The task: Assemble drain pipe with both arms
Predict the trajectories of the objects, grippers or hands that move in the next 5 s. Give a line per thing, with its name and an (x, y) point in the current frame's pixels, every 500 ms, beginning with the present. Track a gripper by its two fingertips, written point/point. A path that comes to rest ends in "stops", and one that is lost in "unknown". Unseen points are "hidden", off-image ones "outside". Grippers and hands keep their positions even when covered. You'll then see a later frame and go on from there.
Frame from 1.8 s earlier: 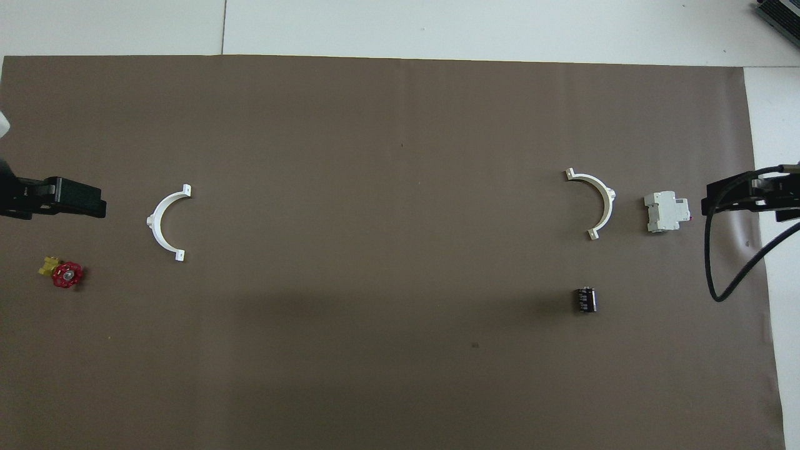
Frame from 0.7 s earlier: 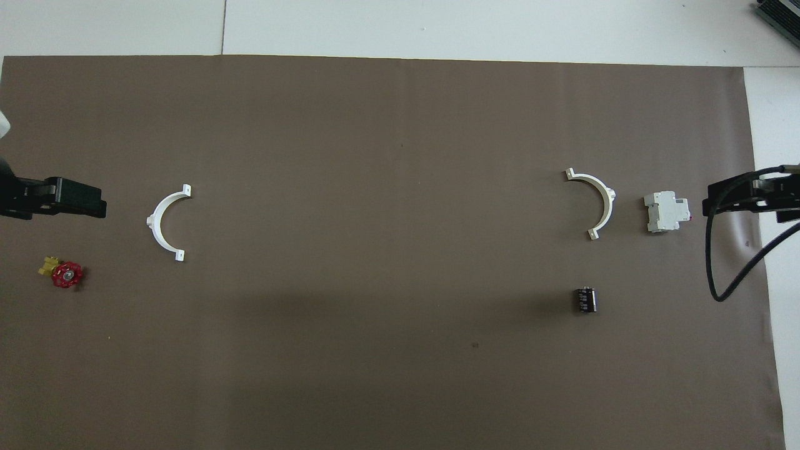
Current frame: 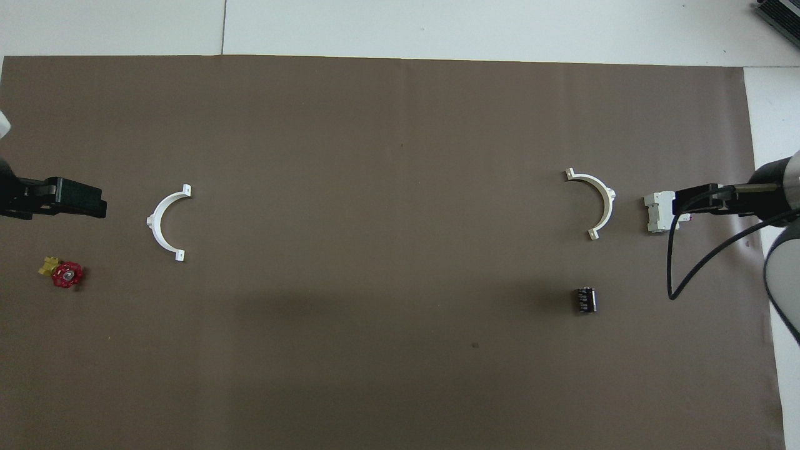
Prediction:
white half-ring pipe clamp: (592, 202) (592, 202) (592, 202) (592, 202) (590, 200) (568, 192) (501, 197) (434, 217) (427, 224) stops
robot's right gripper: (744, 209)/(680, 206) (671, 191)/(626, 207) (637, 182)/(600, 199) (624, 182)/(595, 197) (611, 188)/(603, 192) (578, 178)/(569, 181) (491, 197)/(481, 199) (451, 210)/(442, 212) (445, 215)/(436, 218) (454, 214)/(433, 218) (573, 179)/(523, 175)

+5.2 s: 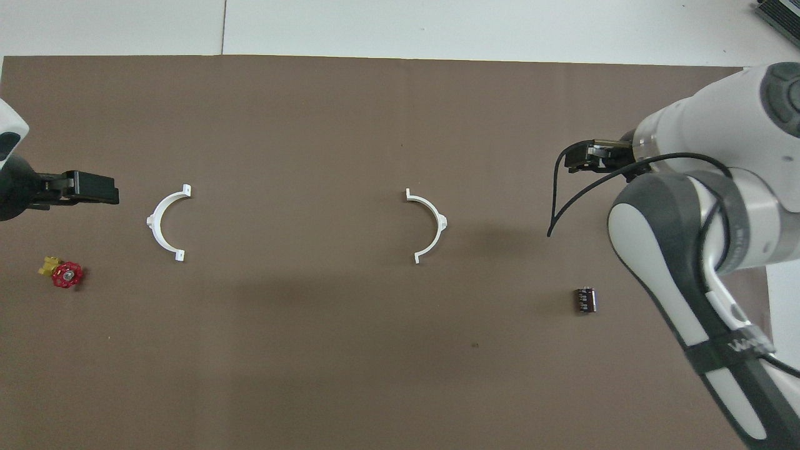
white half-ring pipe clamp: (169, 222) (169, 222) (169, 222) (169, 222) (169, 222) (169, 222) (169, 222) (179, 218) (198, 212) (293, 200) (351, 199)
robot's left gripper: (110, 194)/(45, 201) (147, 207)/(94, 215) (167, 213)/(122, 229) (175, 217)/(131, 232) (170, 221)/(127, 238) (178, 223)/(137, 238) (175, 224)/(143, 236) (167, 229)/(163, 230) (208, 214)/(205, 215) (297, 210)/(294, 212) (360, 218)/(358, 219)
robot's right gripper: (622, 175)/(569, 167) (728, 201)/(669, 192) (787, 232)/(719, 230) (785, 229)/(715, 230) (777, 224)/(707, 227) stops

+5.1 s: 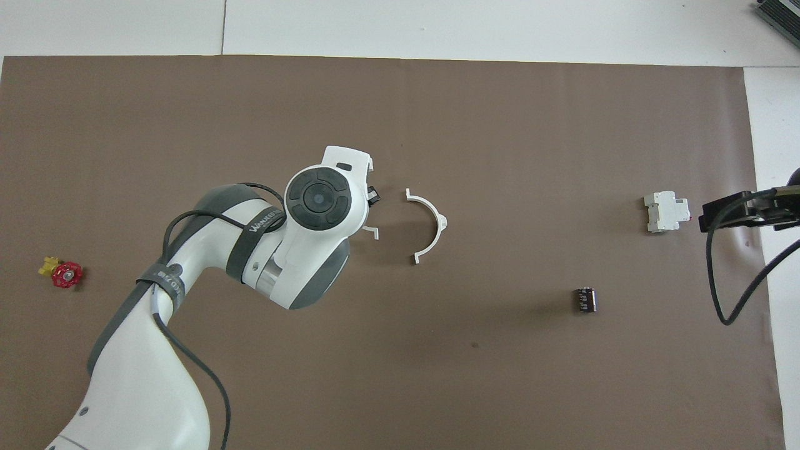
white half-ring pipe clamp: (356, 199) (383, 220) (392, 228) stops
robot's left gripper: (365, 220)/(362, 222) (375, 232)/(372, 234) (383, 244)/(380, 246) (383, 238)/(381, 240) stops

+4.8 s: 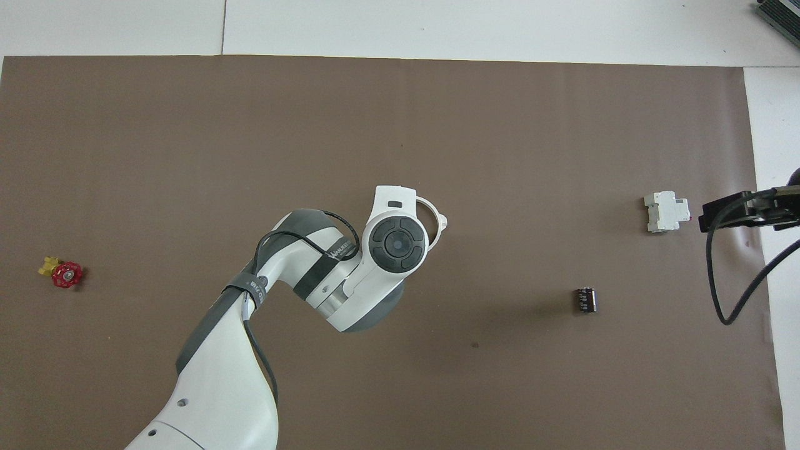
robot's left gripper: (385, 236)/(383, 238) (386, 236)/(384, 238) (389, 236)/(383, 240) (402, 225)/(369, 251) (394, 226)/(359, 252) (330, 203)/(286, 229) (157, 211)/(93, 226) (20, 253)/outside (66, 252)/outside (83, 243)/(16, 246) (87, 228)/(19, 228)

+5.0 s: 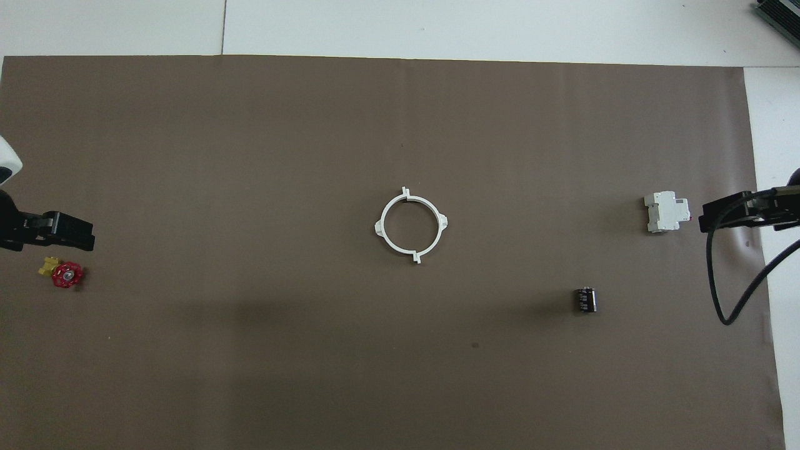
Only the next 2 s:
robot's left gripper: (87, 229)/(19, 229) (98, 216)/(32, 214) (91, 204)/(21, 201) (91, 202)/(21, 200) (92, 198)/(22, 195)

